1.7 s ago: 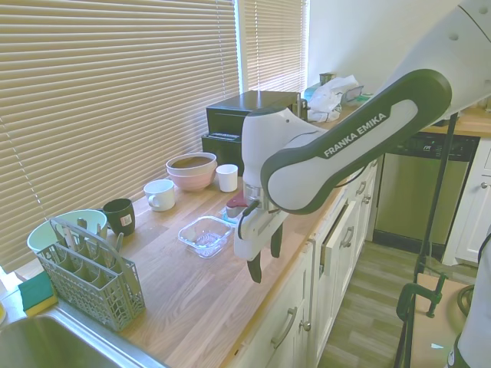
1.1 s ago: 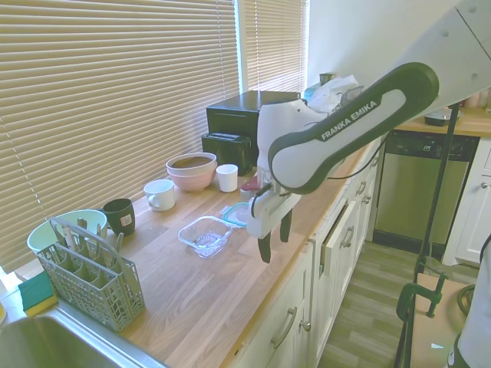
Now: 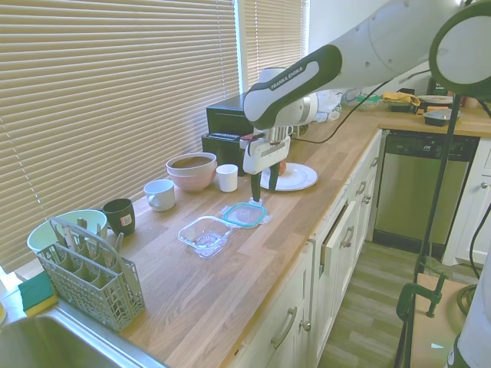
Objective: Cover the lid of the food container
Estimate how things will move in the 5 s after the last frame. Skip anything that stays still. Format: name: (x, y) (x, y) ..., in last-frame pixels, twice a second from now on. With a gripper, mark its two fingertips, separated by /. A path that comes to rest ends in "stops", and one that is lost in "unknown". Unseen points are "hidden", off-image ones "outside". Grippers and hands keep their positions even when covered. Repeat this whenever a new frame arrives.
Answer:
robot gripper: (257, 202)/(272, 192) (260, 200)/(274, 192) (260, 201)/(272, 196) (260, 204)/(271, 200) (255, 204)/(267, 200) (248, 204)/(260, 199) (242, 205)/(254, 199) (239, 207)/(251, 200) stops

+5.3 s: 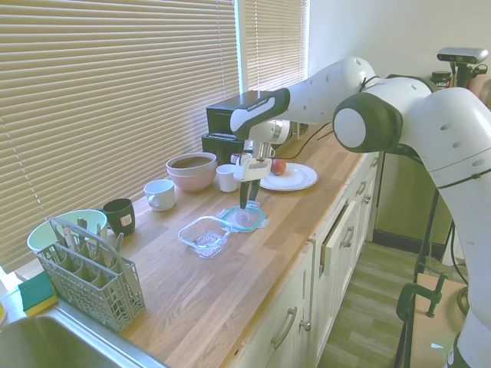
clear lid with teal rim: (242, 219) (244, 220) (245, 221) (246, 214) (247, 207) (244, 201) (232, 199) (225, 195) (216, 201) (208, 205) (207, 213)
robot gripper: (242, 209)/(252, 203) (247, 209)/(253, 205) (252, 210)/(255, 208) (250, 199)/(253, 196) (248, 187)/(251, 185) (239, 180)/(242, 178) (226, 177)/(229, 175) (216, 175)/(219, 172) (203, 186)/(206, 182) (191, 196)/(194, 193) (187, 208)/(190, 205)

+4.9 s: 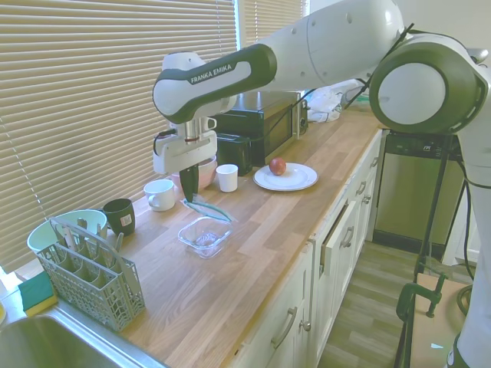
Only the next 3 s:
clear lid with teal rim: (207, 210) (205, 223) stops
robot gripper: (189, 202)/(193, 199) (181, 223)/(185, 219) (178, 233)/(182, 230) (178, 237)/(182, 234) (179, 238)/(184, 235) (178, 236)/(187, 229) (176, 234)/(189, 222)

